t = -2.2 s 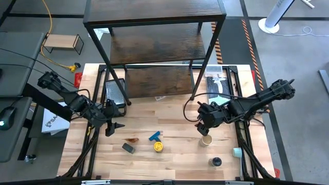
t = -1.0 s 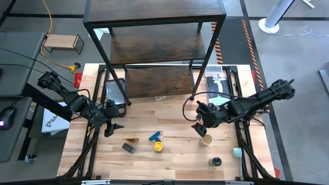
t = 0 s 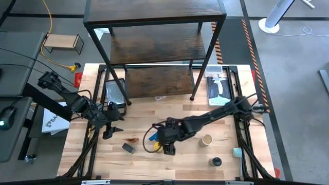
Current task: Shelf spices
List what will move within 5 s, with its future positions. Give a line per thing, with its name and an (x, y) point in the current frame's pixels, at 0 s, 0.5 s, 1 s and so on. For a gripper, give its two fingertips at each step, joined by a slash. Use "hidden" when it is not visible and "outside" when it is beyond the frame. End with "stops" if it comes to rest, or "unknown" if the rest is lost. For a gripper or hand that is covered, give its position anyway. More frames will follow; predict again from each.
yellow-lidded spice jar: (158, 147) (158, 147) (158, 147) (158, 147) (158, 147) (158, 147) (150, 144) stops
paper cup: (206, 141) (206, 141) (206, 141) (206, 141) (206, 141) (206, 141) (206, 141) (206, 141) (206, 141) (197, 146) (187, 152)
robot's left gripper: (124, 120)/(123, 130) (117, 128)/(116, 137) (116, 147)/(115, 150) (123, 137)/(123, 137) (120, 139)/(120, 139) (114, 144)/(114, 144) (115, 143)/(115, 143) (119, 139)/(119, 139) stops
robot's right gripper: (163, 145)/(164, 132) (178, 134)/(180, 120) (193, 126)/(197, 113) (185, 133)/(191, 125) (173, 142)/(173, 142) (164, 150)/(164, 150) (155, 147)/(155, 147) (200, 131)/(200, 131) (212, 138)/(212, 138) (184, 142)/(184, 142) (200, 150)/(200, 150)

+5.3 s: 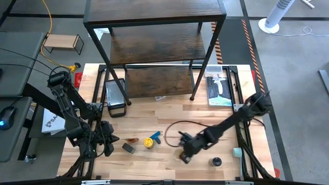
paper cup: (182, 155) (169, 158) (155, 161) (147, 162) stops
robot's left gripper: (119, 139)/(119, 139) (118, 140)/(118, 140) (118, 139)/(118, 139) (120, 126)/(120, 126) (121, 118)/(121, 118) (113, 156)/(112, 160) (116, 154)/(111, 166) (118, 149)/(112, 160) (121, 146)/(115, 157) (128, 146)/(121, 156) (125, 146)/(120, 156)
robot's right gripper: (184, 154)/(184, 154) (164, 143)/(164, 143) (195, 163)/(195, 163) (193, 131)/(193, 131) (196, 113)/(196, 113) (191, 114)/(191, 114) (192, 117)/(192, 117) (192, 118)/(192, 118) (192, 116)/(192, 116) stops

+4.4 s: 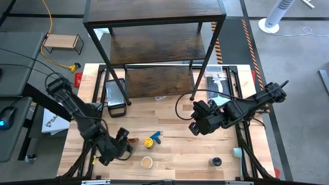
yellow-lidded spice jar: (149, 143) (149, 143) (149, 143) (149, 143) (149, 143) (148, 142) (147, 133) (146, 119) (144, 105) (145, 99) (146, 97)
robot's left gripper: (127, 146)/(121, 156) (125, 147)/(120, 158) (138, 136)/(133, 146) (149, 135)/(143, 145) (150, 138)/(144, 147) (152, 140)/(147, 148) (149, 116)/(148, 125) (138, 96)/(139, 106) (142, 95)/(144, 104) (146, 94)/(147, 103) (146, 93)/(148, 102)
robot's right gripper: (191, 116)/(191, 116) (192, 115)/(192, 115) (192, 114)/(192, 114) (192, 114)/(192, 114) (192, 114)/(192, 114) (192, 114)/(192, 114) (179, 117)/(179, 117) (148, 113)/(150, 104) (149, 110)/(151, 97) (145, 105)/(148, 93) (146, 102)/(148, 94)

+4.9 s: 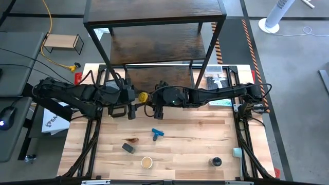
yellow-lidded spice jar: (146, 98) (146, 93) (141, 89) (136, 86) (136, 83) (134, 88) (135, 87) stops
robot's left gripper: (147, 93)/(148, 102) (136, 95)/(138, 107) (119, 96)/(120, 104) (117, 95)/(118, 104) (117, 97)/(117, 107) (117, 97)/(117, 107) (116, 96)/(116, 106) (116, 96)/(116, 106) (115, 95)/(116, 105) (115, 94)/(116, 105) (116, 103)/(115, 113)
robot's right gripper: (146, 102)/(148, 94) (146, 100)/(149, 93) (130, 101)/(134, 96) (130, 90)/(135, 85) (128, 85)/(134, 79) (127, 90)/(133, 83) (129, 89)/(136, 82) (131, 94)/(137, 87) (133, 88)/(139, 81) (130, 84)/(136, 76) (132, 86)/(137, 76)

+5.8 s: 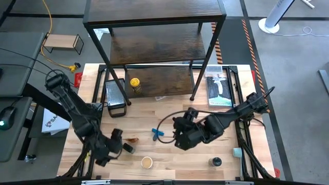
dark spice jar: (129, 148) (129, 148) (129, 148) (129, 148) (129, 148) (129, 148) (134, 146) (147, 118) (149, 110) stops
robot's left gripper: (123, 147)/(118, 158) (135, 158)/(128, 170) (134, 154)/(128, 165) (130, 145)/(124, 155) (130, 142)/(125, 152) (130, 145)/(127, 150) (132, 143)/(130, 147) (147, 112)/(146, 117) (152, 107)/(152, 112) (152, 107)/(151, 113) (129, 95)/(130, 107)
robot's right gripper: (173, 131)/(177, 120) (177, 136)/(180, 124) (177, 136)/(180, 124) (175, 133)/(178, 121) (174, 131)/(178, 120) (174, 131)/(178, 119) (172, 129)/(176, 117) (154, 121)/(156, 108) (152, 117)/(154, 105) (153, 111)/(153, 108) (155, 112)/(156, 108)

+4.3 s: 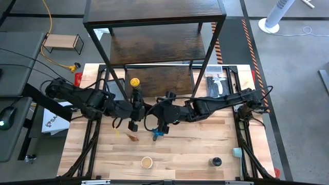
dark spice jar: (149, 108) (153, 109) (149, 106) (145, 103) (142, 102) (142, 98) (143, 93) (144, 90) stops
robot's left gripper: (152, 107)/(152, 112) (140, 100)/(139, 113) (118, 90)/(120, 100) (117, 94)/(118, 104) (116, 95)/(117, 105) (116, 95)/(117, 104) (115, 91)/(117, 101) (115, 90)/(117, 100) stops
robot's right gripper: (152, 113)/(154, 107) (155, 112)/(156, 108) (144, 109)/(146, 106) (150, 89)/(153, 88) (148, 89)/(151, 88) (144, 88)/(152, 86) (139, 90)/(147, 86) (139, 85)/(147, 80) (145, 97)/(150, 92) (149, 98)/(149, 98) (146, 94)/(146, 94)

